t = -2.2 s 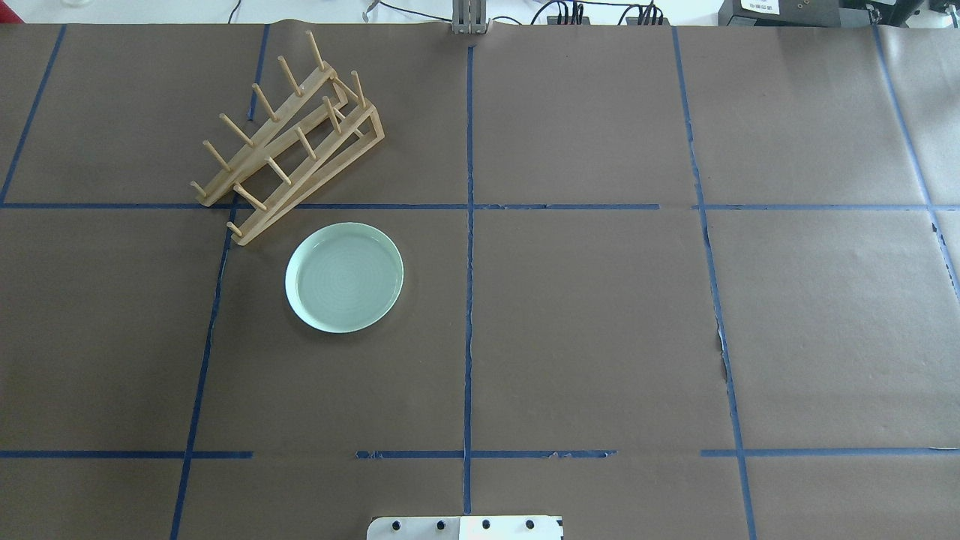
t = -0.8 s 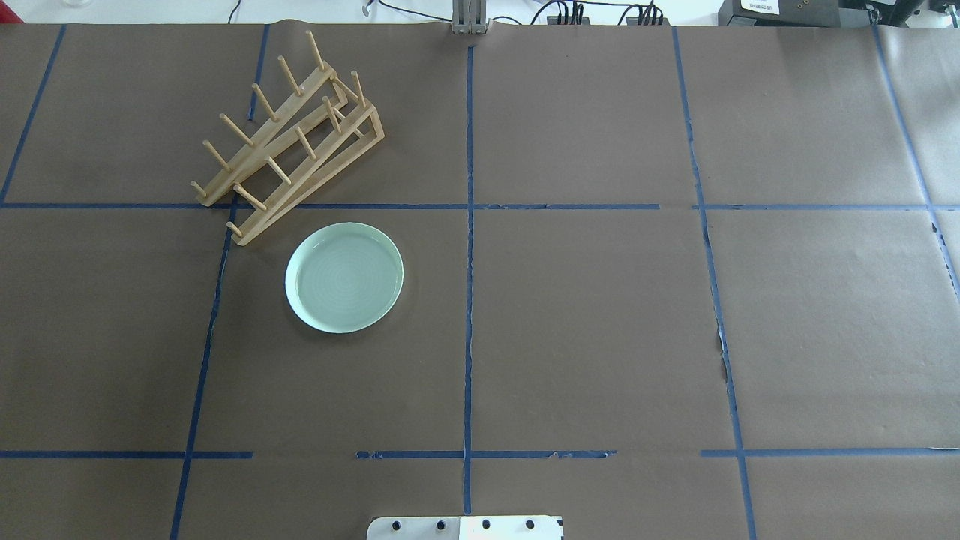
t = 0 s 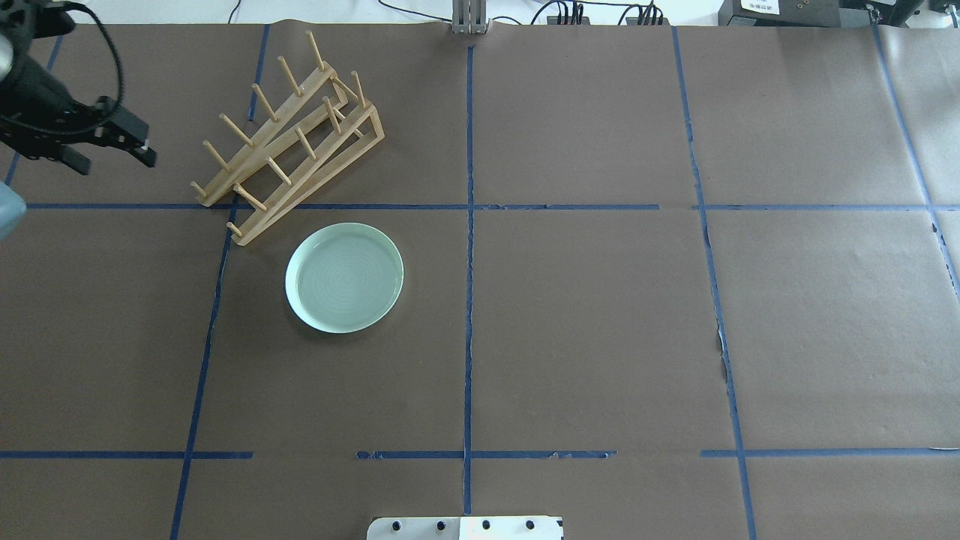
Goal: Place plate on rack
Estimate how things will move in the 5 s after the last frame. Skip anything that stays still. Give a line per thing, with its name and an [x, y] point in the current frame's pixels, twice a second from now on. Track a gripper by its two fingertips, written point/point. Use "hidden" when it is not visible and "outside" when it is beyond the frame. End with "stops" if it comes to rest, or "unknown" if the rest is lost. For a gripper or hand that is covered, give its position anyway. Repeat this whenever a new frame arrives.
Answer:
pale green plate: [345, 278] [345, 278] [345, 278] [345, 278] [346, 275] [349, 263] [360, 230] [376, 140] [339, 38] [312, 0] [302, 8]
robot's left gripper: [87, 169]/[148, 163] [275, 233]/[336, 229] [342, 274]/[399, 275] [367, 279]/[416, 281] [377, 274]/[416, 276] [396, 274]/[400, 274] [415, 222]/[416, 222] [417, 88]/[418, 87] outside outside outside

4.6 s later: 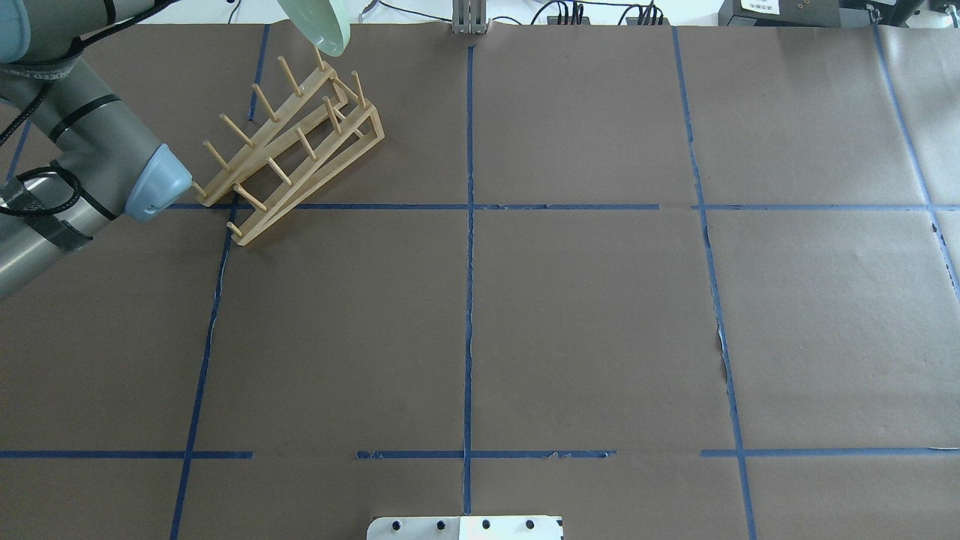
pale green plate: [307, 0] [301, 11] [308, 34] [315, 56] [318, 62] stops
robot's left gripper: outside outside outside [306, 4]/[307, 3] [314, 25]/[314, 24] [315, 35]/[317, 27] [287, 20]/outside [181, 28]/outside [1, 106]/[53, 100] outside outside

